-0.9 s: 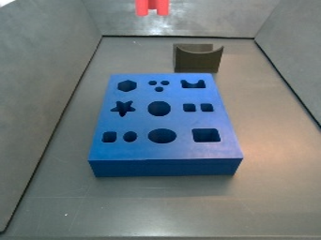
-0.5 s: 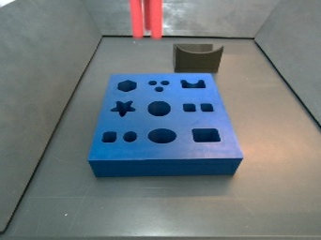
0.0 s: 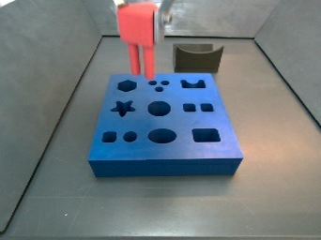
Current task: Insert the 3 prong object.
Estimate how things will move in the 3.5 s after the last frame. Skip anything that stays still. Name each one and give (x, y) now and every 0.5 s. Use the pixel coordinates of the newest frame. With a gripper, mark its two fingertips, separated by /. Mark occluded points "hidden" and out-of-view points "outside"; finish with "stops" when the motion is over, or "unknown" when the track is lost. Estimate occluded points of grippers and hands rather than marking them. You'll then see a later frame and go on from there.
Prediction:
red three-prong peg: (140, 37) (146, 58) (149, 64) (152, 61) (157, 60) (157, 63) (155, 70) (155, 77)
gripper: (152, 36)/(130, 32) (156, 68)/(141, 61) (156, 66)/(143, 59) (153, 61)/(144, 53) (166, 61)/(156, 54) (158, 65)/(150, 57) (157, 74)/(150, 65) (157, 81)/(150, 73)

